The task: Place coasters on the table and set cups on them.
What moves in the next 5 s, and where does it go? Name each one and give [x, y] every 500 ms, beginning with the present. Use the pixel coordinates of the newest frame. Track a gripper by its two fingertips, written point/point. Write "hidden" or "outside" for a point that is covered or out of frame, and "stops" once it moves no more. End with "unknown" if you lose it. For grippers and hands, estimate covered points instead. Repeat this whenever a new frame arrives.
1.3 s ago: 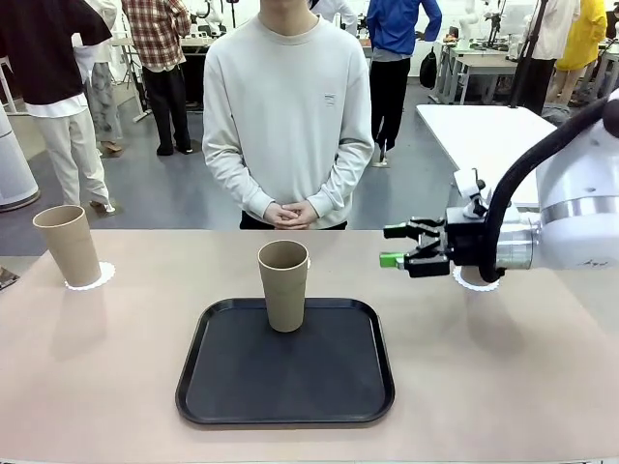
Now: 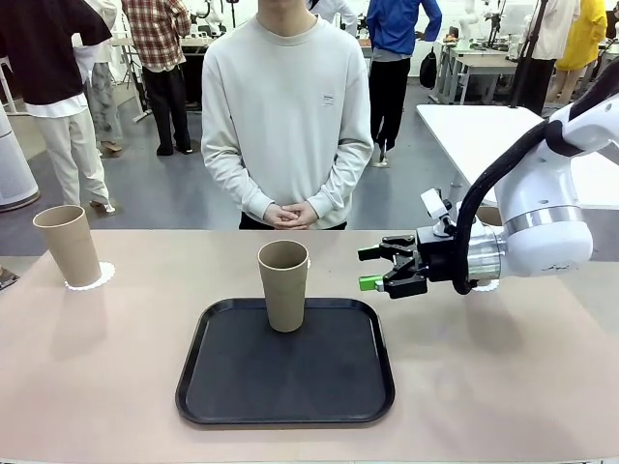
robot's right gripper: [359, 256]/[359, 283] [340, 259]/[335, 285] [313, 281]/[311, 309] [308, 281]/[306, 310] [308, 281]/[307, 310] [307, 281]/[305, 310] [304, 281]/[302, 310] [295, 282]/[294, 310] [287, 278]/[287, 307] [283, 280]/[284, 309] [271, 286]/[272, 308]

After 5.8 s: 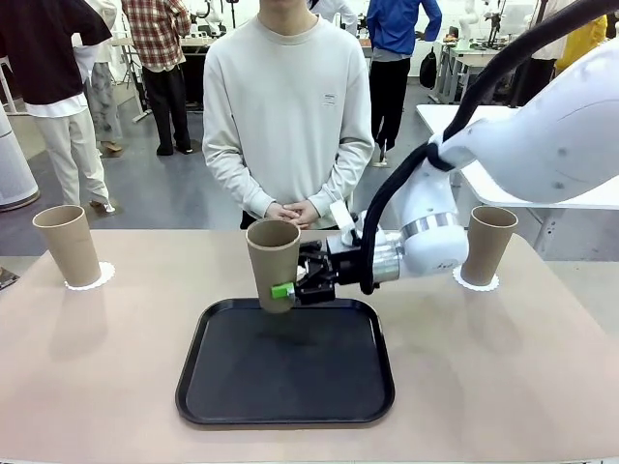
tall brown cup: [274, 264] [283, 240] [292, 217] [299, 200] [294, 207] [291, 214] [286, 225] [284, 232] [285, 231] [287, 232] [290, 233]
robot's right gripper: [269, 267]/[272, 292] [285, 215]/[284, 238] [300, 205]/[298, 223] [299, 202]/[296, 218] [294, 208]/[293, 224] [287, 218]/[287, 234] [285, 224]/[286, 239] [279, 236]/[280, 251] [282, 234]/[283, 249] [286, 234]/[287, 250] [286, 237]/[288, 254]

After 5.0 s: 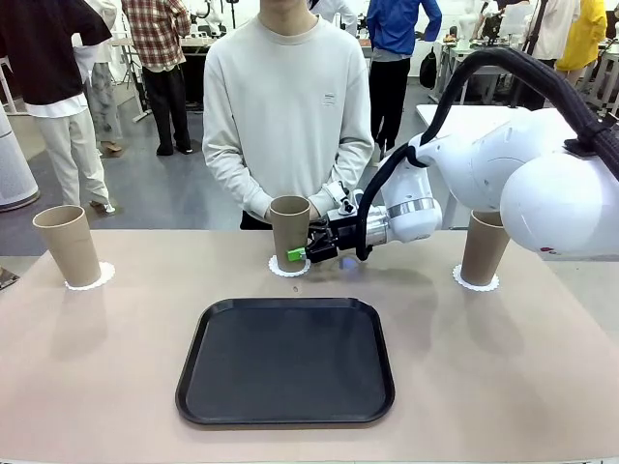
robot's right gripper: [286, 237]/[288, 254] [289, 237]/[292, 254] [294, 236]/[296, 252] [303, 234]/[305, 250] [320, 240]/[321, 257] [345, 228]/[345, 245] [362, 228]/[345, 235] [372, 245]/[342, 253] [373, 243]/[344, 252] [373, 243]/[344, 252] [400, 257]/[367, 264]

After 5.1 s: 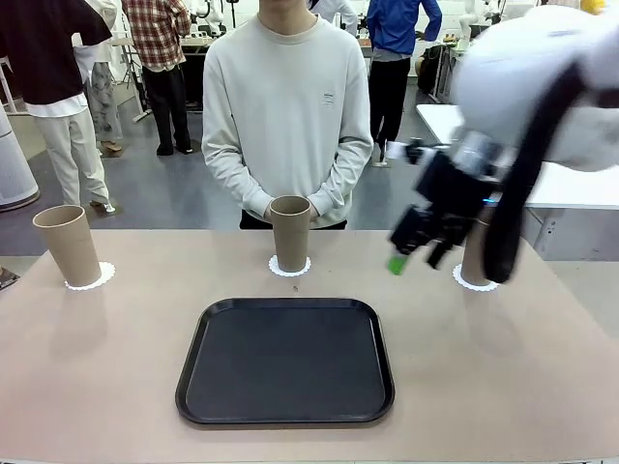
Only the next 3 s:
robot's right gripper: [427, 264]/[390, 269] [553, 269]/[504, 262] [565, 249]/[535, 222] [590, 244]/[612, 203] [578, 289]/[601, 248] stops

